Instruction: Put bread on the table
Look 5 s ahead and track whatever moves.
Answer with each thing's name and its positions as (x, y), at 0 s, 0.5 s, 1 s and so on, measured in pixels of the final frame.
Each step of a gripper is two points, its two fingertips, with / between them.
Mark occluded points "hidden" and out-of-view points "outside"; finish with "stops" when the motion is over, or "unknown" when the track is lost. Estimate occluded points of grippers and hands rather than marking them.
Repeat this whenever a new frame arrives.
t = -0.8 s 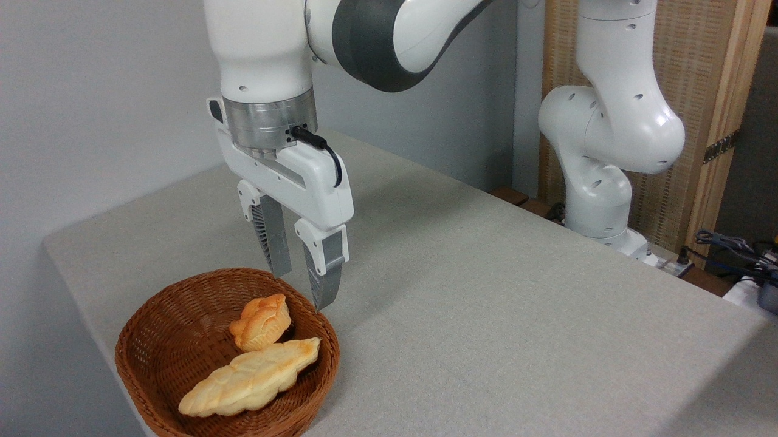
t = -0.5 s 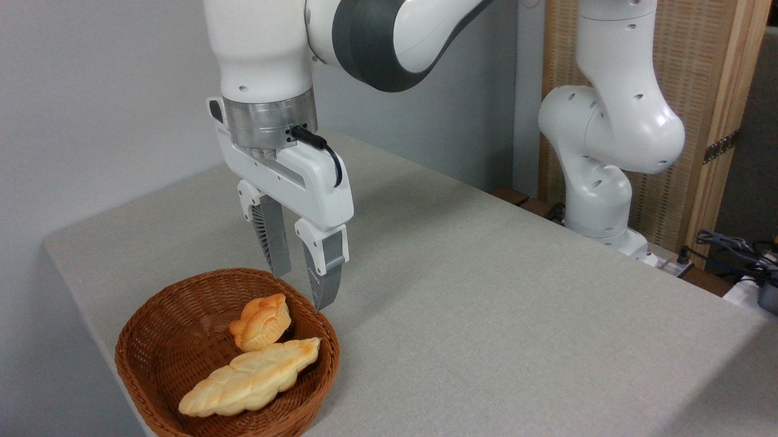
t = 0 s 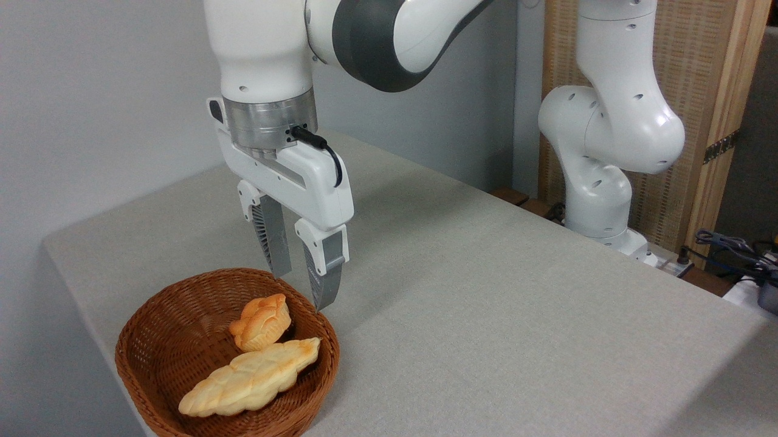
small orange bread roll: (261, 323) (261, 323) (261, 323) (261, 323) (261, 323) (261, 323) (257, 324) (256, 324) (255, 324) (256, 316) (275, 299)
robot gripper: (281, 274)/(322, 307) (281, 274)/(322, 307) (270, 281)/(308, 315) (261, 288)/(296, 323) (257, 298)/(288, 332) (257, 303)/(286, 338) (255, 306)/(279, 336) (255, 307)/(275, 333) (255, 307)/(273, 330) (255, 299)/(274, 320) (272, 281)/(294, 302)

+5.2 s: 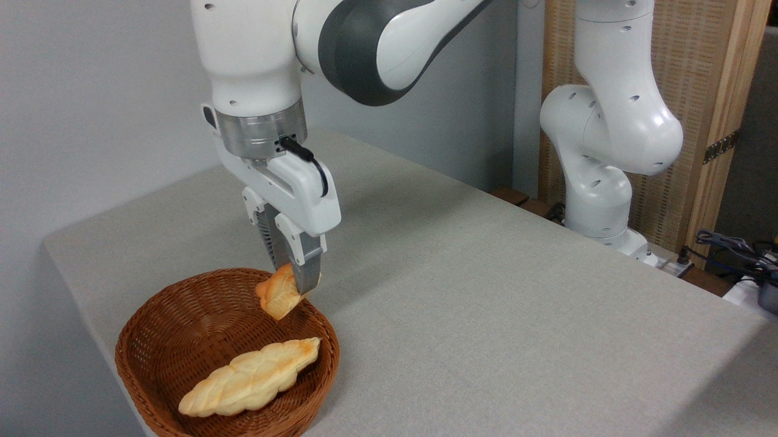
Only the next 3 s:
small orange bread roll: (287, 290) (311, 273) (332, 261) (333, 265) (353, 278) (357, 286) (361, 295)
robot gripper: (283, 273)/(306, 293) (309, 259)/(331, 278) (329, 249)/(348, 269) (332, 251)/(349, 274) (328, 248)/(353, 279) (320, 247)/(347, 280) (312, 246)/(342, 282)

